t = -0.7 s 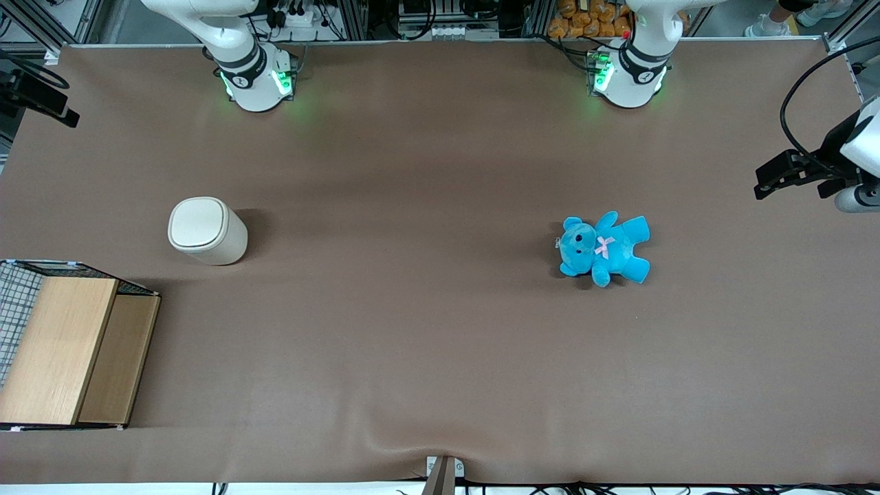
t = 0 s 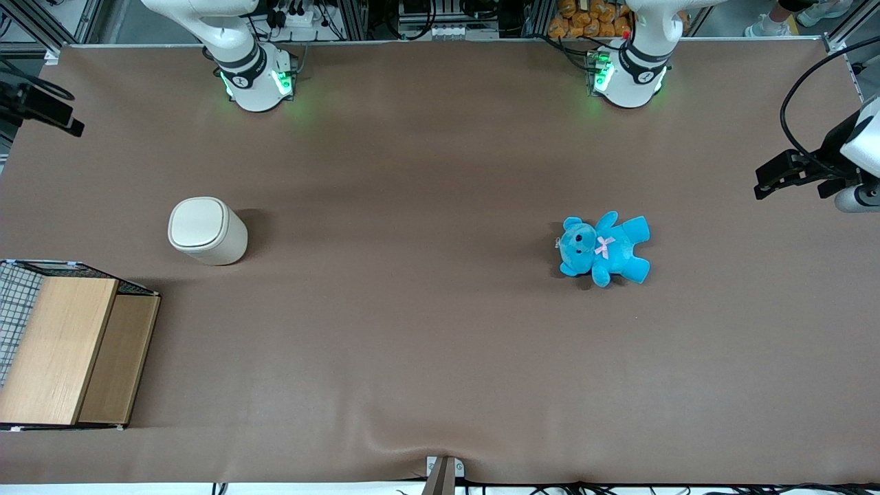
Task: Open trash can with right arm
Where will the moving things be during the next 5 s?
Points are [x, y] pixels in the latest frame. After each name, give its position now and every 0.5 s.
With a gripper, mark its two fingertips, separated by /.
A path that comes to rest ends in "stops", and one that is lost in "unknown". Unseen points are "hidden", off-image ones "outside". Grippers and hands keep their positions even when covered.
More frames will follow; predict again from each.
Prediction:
gripper: [26, 123]/[80, 131] [67, 170]/[117, 180] [97, 188]/[140, 198] [127, 190]/[151, 197] [157, 201]/[158, 201] [170, 216]/[170, 216] [175, 216]/[175, 216] [175, 216]/[176, 216] [170, 214]/[171, 214] [129, 201]/[129, 201] [67, 185]/[88, 187]

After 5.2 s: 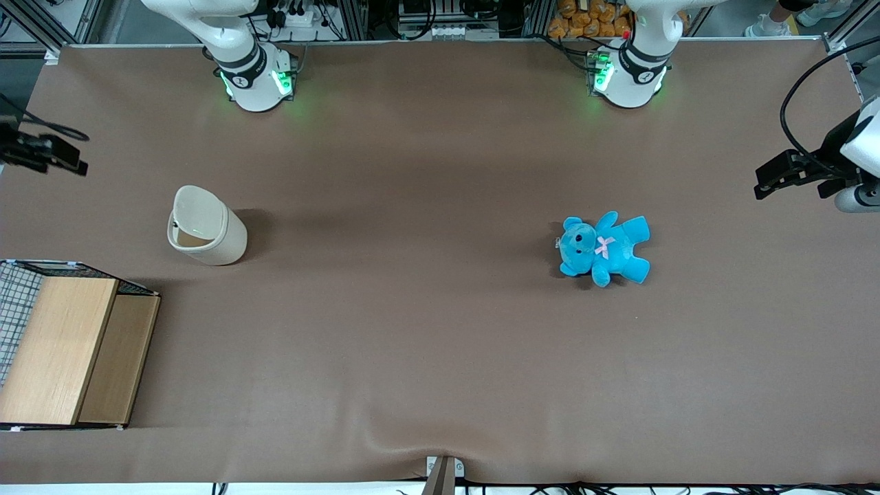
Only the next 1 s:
gripper: [49, 167]/[84, 169] [1, 118]/[58, 125] outside/[45, 106]

